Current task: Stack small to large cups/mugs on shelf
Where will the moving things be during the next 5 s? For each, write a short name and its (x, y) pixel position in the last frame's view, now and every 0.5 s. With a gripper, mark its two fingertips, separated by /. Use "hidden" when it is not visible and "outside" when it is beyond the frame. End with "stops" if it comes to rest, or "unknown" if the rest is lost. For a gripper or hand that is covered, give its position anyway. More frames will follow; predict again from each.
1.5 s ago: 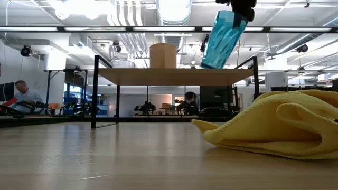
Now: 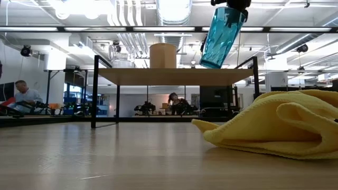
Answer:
tall blue faceted tumbler: (222, 37) (222, 37) (222, 37) (223, 38) (223, 39) (222, 41) (216, 43) (209, 44) stops
robot's left gripper: outside (174, 6)/(174, 6) (195, 10)/(195, 10) (208, 30)/(208, 30) (209, 31)/(209, 31) (209, 34)/(209, 34) (202, 30)/(202, 30) (189, 12)/(189, 12) (172, 25)/(172, 25) (168, 36)/(168, 36) outside
robot's right gripper: (228, 28)/(228, 28) (229, 28)/(229, 28) (228, 28)/(228, 28) (228, 27)/(228, 27) (220, 26)/(220, 26) (218, 30)/(218, 30) (212, 32)/(212, 32) (209, 32)/(209, 34) (207, 25)/(208, 28) (204, 0)/(204, 3) outside

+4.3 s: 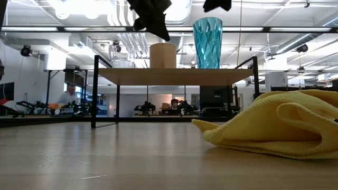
robot's left gripper: (169, 36)/(169, 36) (159, 9)/(159, 9) outside outside outside outside outside outside (76, 5)/(76, 5) (81, 19)/(81, 19) (82, 36)/(82, 36)
robot's right gripper: (204, 8)/(205, 11) outside outside outside outside outside outside outside outside (289, 4)/(289, 4) (289, 4)/(289, 4)

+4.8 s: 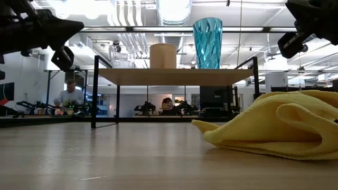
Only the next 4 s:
robot's left gripper: (82, 27)/(82, 27) (82, 46)/(82, 46) stops

